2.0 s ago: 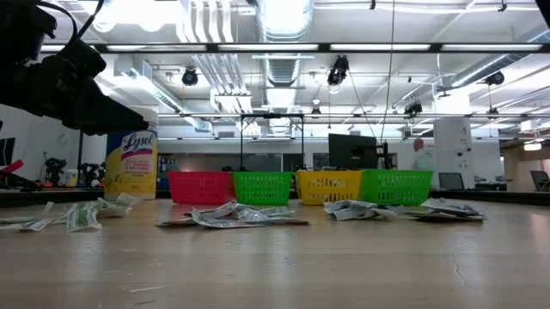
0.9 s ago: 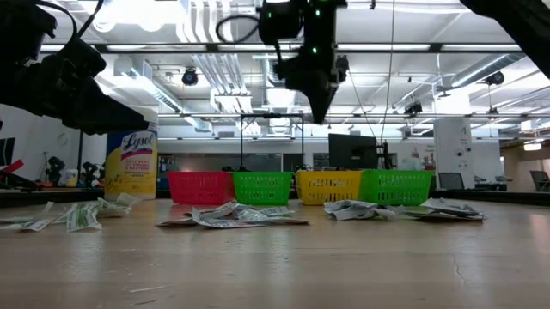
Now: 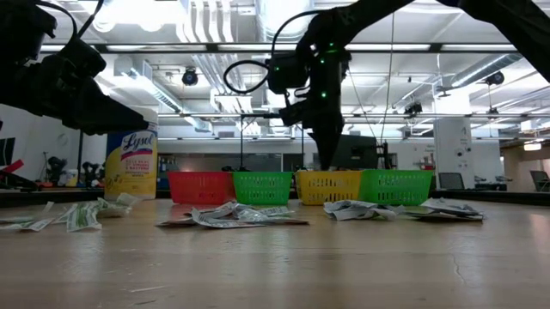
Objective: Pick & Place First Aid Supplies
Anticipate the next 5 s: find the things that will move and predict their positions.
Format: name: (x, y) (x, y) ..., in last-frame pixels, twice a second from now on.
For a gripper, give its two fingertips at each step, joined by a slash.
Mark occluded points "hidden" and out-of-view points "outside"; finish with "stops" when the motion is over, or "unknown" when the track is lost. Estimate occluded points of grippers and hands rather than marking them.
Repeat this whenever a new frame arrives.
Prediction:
robot's right gripper: (325, 169)/(325, 169) (322, 170)/(322, 170) (324, 162)/(324, 160) (333, 116)/(337, 117) (315, 58)/(320, 67) (351, 35)/(355, 47) (413, 77)/(418, 87) (405, 143)/(406, 148) (340, 157)/(352, 162) (326, 162)/(343, 167) (331, 173)/(349, 175)

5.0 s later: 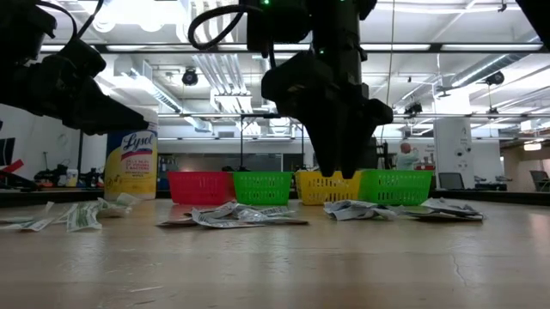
small white first aid packet: (357, 205) (357, 205) (361, 207) (365, 208) (359, 201) (351, 163) (346, 107) (321, 92) (314, 110) (319, 129) (325, 147)
white and blue first aid packet: (358, 209) (358, 209) (363, 211) (366, 212) (356, 206) (348, 206) (345, 211) stops
white printed first aid packet: (359, 213) (359, 213) (364, 214) (368, 214) (359, 210) (349, 210) (343, 216) stops
robot's right gripper: (331, 173)/(348, 176) (336, 189)/(355, 190) (344, 204)/(363, 203) (350, 207)/(366, 206) (353, 204)/(359, 204) (352, 170)/(354, 170) (344, 107)/(345, 107) (317, 89)/(319, 89) (310, 106)/(311, 106) (316, 127)/(317, 126) (327, 152)/(329, 152)

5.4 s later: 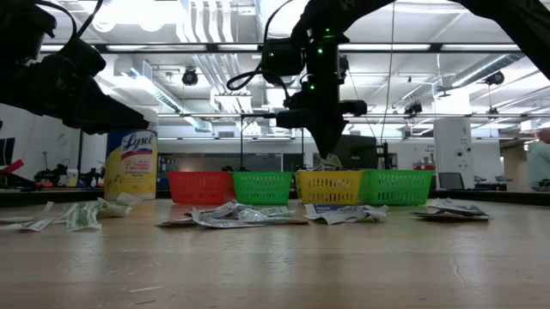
small white first aid packet: (329, 162) (328, 167) (328, 171) stops
robot's right gripper: (325, 158)/(327, 157) (311, 160)/(316, 159) (309, 160)/(318, 158) (309, 138)/(317, 137) (316, 115)/(322, 117) (362, 110)/(360, 116) (444, 150)/(443, 148) (472, 171)/(473, 165) (448, 182)/(451, 176) (459, 201)/(461, 192) (450, 205)/(453, 197)

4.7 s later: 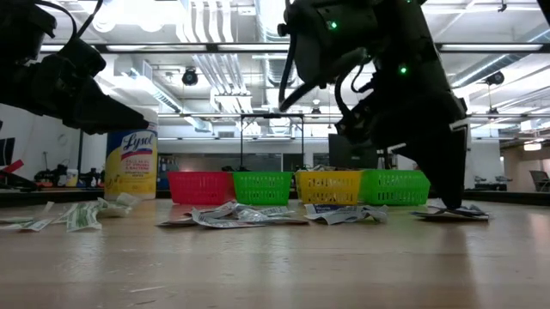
white and blue first aid packet: (454, 209) (454, 209) (454, 209) (457, 210) (461, 210) (473, 209) (478, 188) (462, 158) (410, 150) (352, 154) (332, 156)
flat gauze packet: (449, 215) (449, 215) (449, 214) (453, 214) (458, 215) (468, 214) (483, 213) stops
robot's right gripper: (456, 205)/(458, 196) (456, 209)/(457, 200) (446, 210)/(448, 201) (454, 213)/(455, 207) (457, 213)/(457, 211) (470, 211)/(470, 211) (480, 186)/(480, 186) (458, 137)/(458, 137) (417, 135)/(417, 135) (343, 142)/(343, 142) (325, 146)/(325, 146)

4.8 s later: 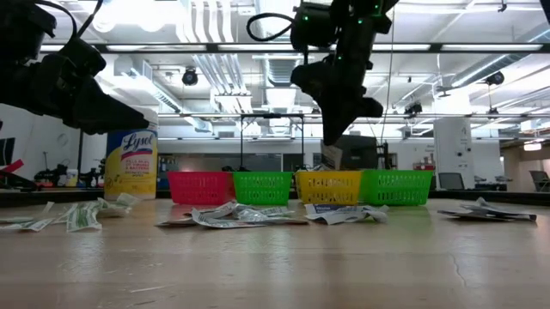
white and blue first aid packet: (332, 155) (333, 158) (323, 173) (323, 177) (322, 180) hidden hidden hidden hidden hidden hidden
robot's right gripper: (327, 144)/(327, 144) (329, 148)/(329, 148) (318, 161)/(318, 161) (318, 167)/(318, 167) (313, 164)/(319, 164) (308, 135)/(315, 136) (314, 97)/(319, 99) (336, 75)/(340, 78) (340, 93)/(344, 99) (368, 146)/(371, 150) (365, 171)/(368, 176)

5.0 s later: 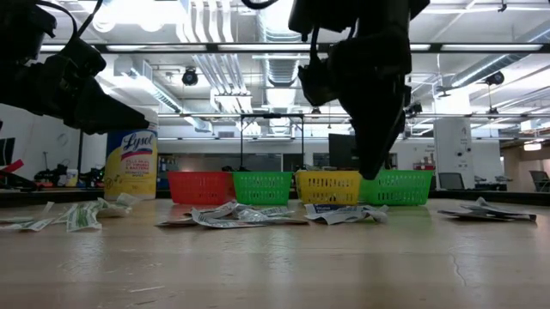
white and blue first aid packet: (345, 211) (346, 210) (350, 209) (360, 209) (394, 204) (403, 172) (372, 123) (309, 88) (307, 116) (312, 148) (320, 167)
white printed first aid packet: (343, 216) (344, 215) (348, 214) (356, 213) (387, 213) stops
robot's right gripper: (365, 171)/(368, 176) (370, 182)/(372, 186) (378, 215)/(380, 215) (384, 216)/(385, 216) (429, 211)/(429, 211) (413, 173)/(413, 173) (377, 120)/(377, 120) (314, 80)/(314, 80) (317, 109)/(317, 109) (319, 147)/(319, 147) (324, 164)/(324, 164)

